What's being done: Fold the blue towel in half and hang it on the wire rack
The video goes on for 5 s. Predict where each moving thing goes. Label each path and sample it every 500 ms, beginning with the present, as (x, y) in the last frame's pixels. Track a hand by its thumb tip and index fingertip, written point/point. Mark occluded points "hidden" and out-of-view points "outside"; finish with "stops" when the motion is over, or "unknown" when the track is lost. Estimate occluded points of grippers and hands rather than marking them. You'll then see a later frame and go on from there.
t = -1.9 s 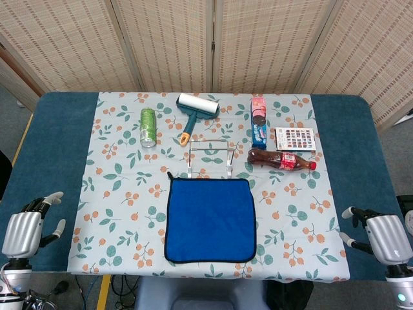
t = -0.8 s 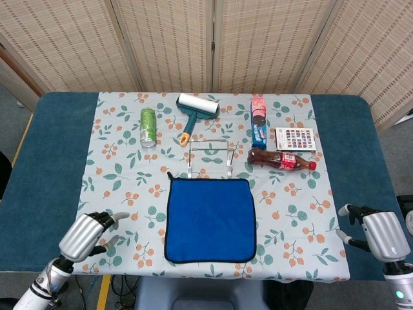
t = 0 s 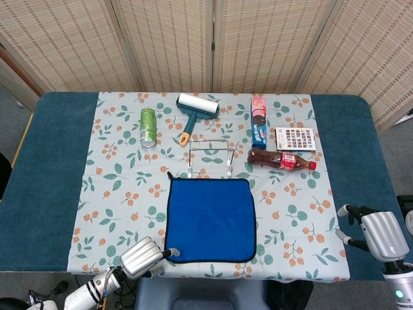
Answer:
left robot hand: (163, 269)/(179, 254) (170, 265)/(185, 253) (171, 262)/(185, 250) (173, 260)/(184, 249) (174, 256)/(179, 253) (175, 254)/(178, 252) stops
right robot hand: (336, 231)/(338, 215) (337, 230)/(340, 214) (339, 230)/(342, 215) (340, 230)/(343, 215) (340, 230)/(343, 214) (333, 232)/(334, 216) (283, 253)/(277, 236) (265, 256)/(256, 245) (252, 258)/(243, 249) (249, 257)/(242, 249) (246, 255)/(240, 249)

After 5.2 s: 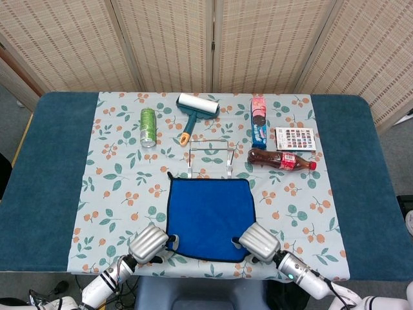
blue towel with gray underside: (211, 219) (211, 219) (210, 218) (210, 216) (210, 214) (210, 211) (210, 206) (211, 203) (211, 201) stops
left robot hand: (173, 252)/(175, 249) (172, 251)/(174, 248) (171, 250)/(173, 247) (169, 248)/(171, 245) (168, 245)/(170, 241) (170, 233)/(172, 230) (173, 215)/(175, 211) (173, 199)/(174, 196) (174, 189)/(175, 186) (174, 184)/(175, 180) (172, 180)/(175, 176)
right robot hand: (244, 254)/(239, 248) (244, 254)/(241, 249) (245, 254)/(245, 250) (246, 253)/(247, 250) (246, 248)/(247, 245) (246, 236)/(248, 233) (246, 219)/(248, 216) (246, 207)/(249, 204) (247, 198)/(250, 194) (248, 193)/(250, 190) (248, 191)/(250, 187)

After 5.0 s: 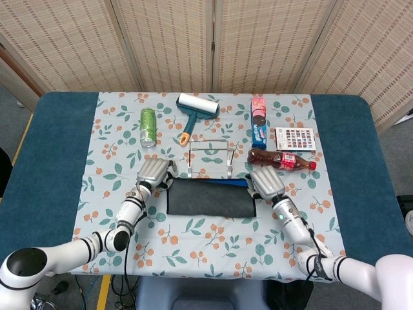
left robot hand: (172, 180)/(175, 176) (168, 186)/(171, 149) (165, 184)/(168, 146) (172, 180)/(168, 142) (145, 183)/(144, 139) (96, 196)/(91, 148) (72, 211)/(58, 166) (66, 218)/(49, 174) (64, 220)/(45, 176) (62, 221)/(42, 177) (60, 220)/(38, 177)
right robot hand: (248, 191)/(250, 187) (252, 194)/(241, 161) (258, 196)/(248, 161) (260, 196)/(249, 162) (265, 199)/(253, 170) (271, 205)/(257, 186) (267, 202)/(252, 189) (253, 199)/(243, 190) (244, 198)/(237, 192) (241, 197)/(237, 193) (240, 195)/(236, 192)

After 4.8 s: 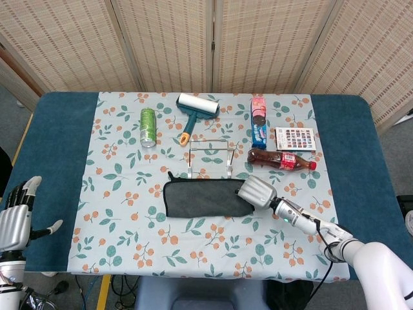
blue towel with gray underside: (208, 198) (208, 197) (208, 193) (230, 168) (213, 157) (209, 150) (209, 145) (208, 143) (207, 154) (206, 161) (206, 161)
left robot hand: (61, 221)/(41, 178) (57, 220)/(34, 176) (56, 219)/(31, 175) (51, 222)/(25, 178) (48, 225)/(21, 181) (46, 227)/(19, 184) (46, 229)/(19, 186) (45, 230)/(18, 187) (45, 230)/(20, 187) (49, 225)/(28, 181) (54, 221)/(35, 176)
right robot hand: (241, 196)/(237, 194) (238, 193)/(234, 191) (235, 183)/(228, 179) (230, 153)/(224, 149) (222, 136)/(216, 132) (216, 119)/(210, 115) (213, 110)/(207, 105) (211, 107)/(204, 96) (210, 100)/(203, 79) (240, 116)/(235, 97) (270, 136)/(267, 123)

